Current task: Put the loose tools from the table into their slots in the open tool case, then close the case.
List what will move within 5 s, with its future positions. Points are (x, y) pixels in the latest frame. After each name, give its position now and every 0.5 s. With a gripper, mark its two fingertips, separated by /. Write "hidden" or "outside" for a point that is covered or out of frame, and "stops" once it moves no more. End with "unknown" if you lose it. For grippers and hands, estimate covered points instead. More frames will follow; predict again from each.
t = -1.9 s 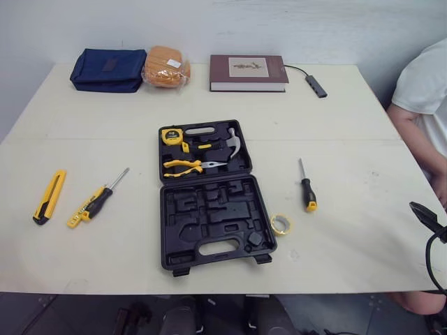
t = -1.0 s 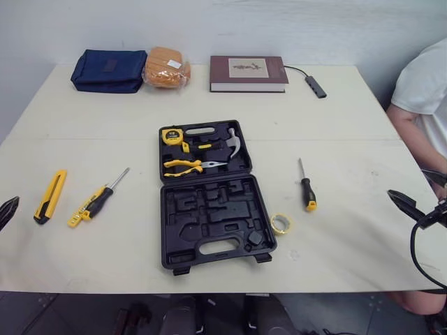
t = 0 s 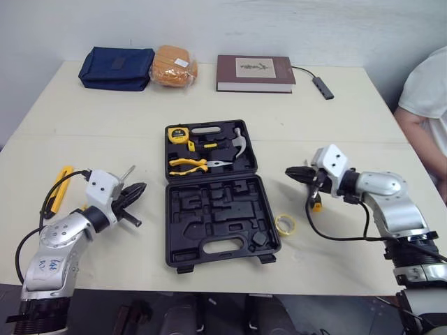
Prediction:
black plastic tool case: (217, 195) (216, 197) (216, 199) (215, 203) (216, 207) stops
left gripper: (145, 183)/(146, 185) (154, 183)/(155, 185) (164, 182)/(164, 184) (172, 183)/(173, 185) (163, 185)/(165, 188) (120, 189)/(127, 197) outside outside (66, 191)/(97, 210) (86, 192)/(109, 203) (101, 197)/(121, 204)
right gripper: (286, 170)/(285, 172) (277, 176)/(276, 178) (268, 182)/(267, 184) (261, 188)/(261, 190) (271, 192)/(270, 196) (325, 192)/(323, 202) (406, 210)/(403, 215) (380, 188)/(368, 208) (354, 167)/(332, 200) (309, 167)/(296, 208) (298, 167)/(287, 210)

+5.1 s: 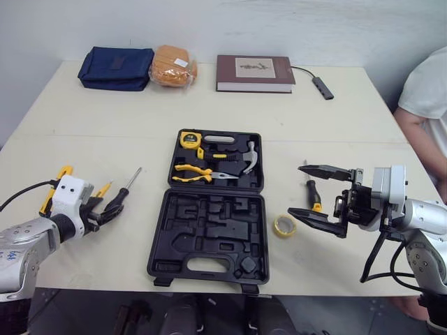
black and yellow flathead screwdriver: (119, 198) (119, 195) (155, 174) (194, 190) (202, 197) (202, 199) (201, 200) (201, 200) (201, 200) (203, 201) (205, 203)
yellow voltage tester pen: (92, 203) (93, 202) (96, 201) (97, 200) (98, 200) (99, 199) (98, 199) (98, 199) (98, 199) (102, 200) (105, 202)
left gripper: (103, 198)/(124, 205) (117, 198)/(126, 203) (150, 173)/(155, 186) (187, 188)/(187, 197) (197, 195)/(196, 203) (201, 198)/(199, 205) (203, 197)/(201, 207) (208, 181)/(210, 186) (208, 193)/(208, 196) (211, 195)/(211, 198) (213, 198)/(213, 200)
right gripper: (298, 167)/(287, 210) (294, 175)/(287, 219) (305, 179)/(297, 221) (311, 189)/(303, 230) (308, 190)/(300, 231) (304, 189)/(295, 230) (301, 186)/(292, 228) stops

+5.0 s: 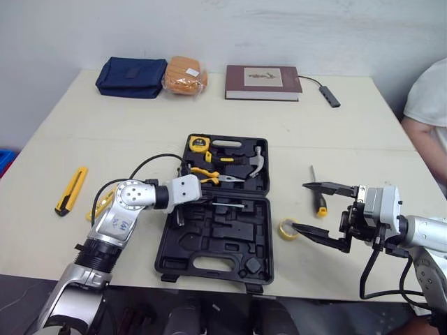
black plastic tool case: (219, 210) (222, 216) (219, 216) (214, 214) (210, 213) (209, 213) (209, 212) stops
black and yellow flathead screwdriver: (205, 203) (207, 208) (205, 208) (199, 207) (196, 207) (195, 207) stops
black and yellow Phillips screwdriver: (318, 196) (319, 200) (318, 199) (314, 196) (312, 194) (309, 192) (310, 192) (311, 191) (312, 191) (301, 173) (291, 154)
yellow voltage tester pen: (105, 202) (111, 205) (105, 205) (94, 207) (89, 208) (88, 209) (89, 207) (90, 206) (92, 204) (90, 205) (88, 206)
left gripper: (213, 198)/(213, 200) (216, 202)/(216, 205) (175, 209)/(175, 212) (70, 227)/(71, 230) (31, 225)/(32, 228) (34, 209)/(35, 212) (88, 204)/(89, 220) (155, 202)/(156, 233) (221, 200)/(223, 246) (207, 193)/(212, 237) (192, 186)/(200, 229)
right gripper: (302, 185)/(291, 225) (304, 186)/(293, 225) (332, 199)/(323, 228) (398, 227)/(395, 238) (427, 238)/(426, 240) (431, 236)/(430, 238) (399, 224)/(394, 227) (356, 210)/(347, 214) (314, 195)/(301, 201) (307, 175)/(296, 184) (299, 155)/(291, 167)

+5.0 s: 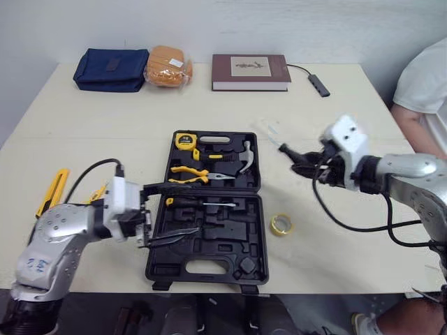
black and yellow Phillips screwdriver: (291, 154) (236, 197) (223, 207) (223, 214) (221, 214) (222, 217) stops
left gripper: (192, 186)/(200, 229) (148, 199)/(158, 238) (140, 203)/(150, 241) (142, 207)/(154, 244) (142, 210)/(153, 246) (142, 210)/(153, 246) (148, 203)/(160, 238) (155, 200)/(167, 236) (160, 202)/(171, 238) stops
right gripper: (299, 155)/(291, 167) (240, 194)/(237, 203) (225, 203)/(224, 212) (225, 209)/(224, 218) (223, 209)/(222, 218) (231, 188)/(237, 225) (221, 192)/(223, 215) (209, 213)/(209, 216) (210, 214)/(210, 217) (208, 213)/(208, 217) (208, 207)/(208, 211)

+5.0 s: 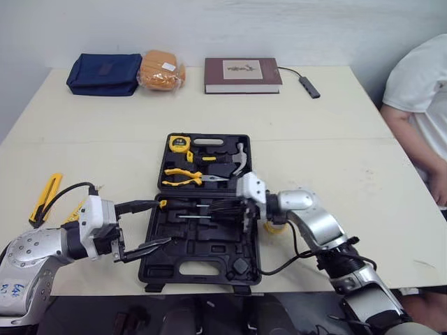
yellow voltage tester pen: (82, 209) (85, 207) (86, 207) (83, 209) (83, 209) (83, 208) (85, 207) (95, 204) (127, 204) (174, 222) (177, 225)
left gripper: (161, 202)/(172, 239) (47, 202)/(81, 219) (0, 211)/(13, 220) outside (24, 201)/(59, 209) (50, 202)/(81, 213) (73, 202)/(98, 211) (93, 202)/(102, 206) (126, 201)/(132, 207) (169, 220)/(170, 229) (171, 223)/(172, 232)
right gripper: (208, 207)/(208, 211) (324, 181)/(307, 205) (404, 184)/(381, 206) (408, 209)/(400, 217) (382, 182)/(364, 201) (323, 160)/(304, 199) (283, 168)/(273, 215) (279, 173)/(271, 220) (288, 181)/(280, 226) (296, 190)/(289, 233) (298, 194)/(290, 237)

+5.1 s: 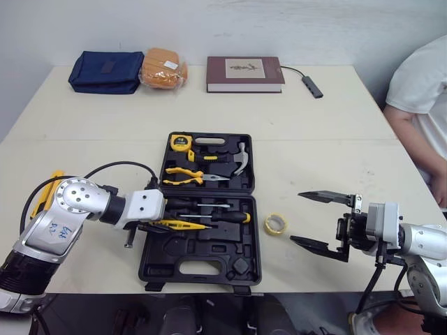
yellow voltage tester pen: (176, 225) (183, 219) (183, 221) (182, 223) (182, 225) stops
left gripper: (170, 223)/(170, 232) (180, 216)/(178, 225) (179, 218)/(178, 227) (182, 217)/(179, 230) (194, 206)/(182, 234) (183, 213)/(174, 220) (184, 221)/(184, 224) (186, 221)/(185, 224) (100, 215)/(119, 223) (31, 210)/(66, 222) outside
right gripper: (298, 194)/(290, 237) (298, 194)/(289, 237) (297, 194)/(289, 237) (296, 193)/(288, 236) (293, 194)/(285, 237) (293, 194)/(286, 236) (293, 194)/(286, 235) (293, 194)/(286, 235) (355, 189)/(335, 222) (408, 195)/(382, 217) (418, 237)/(416, 239)

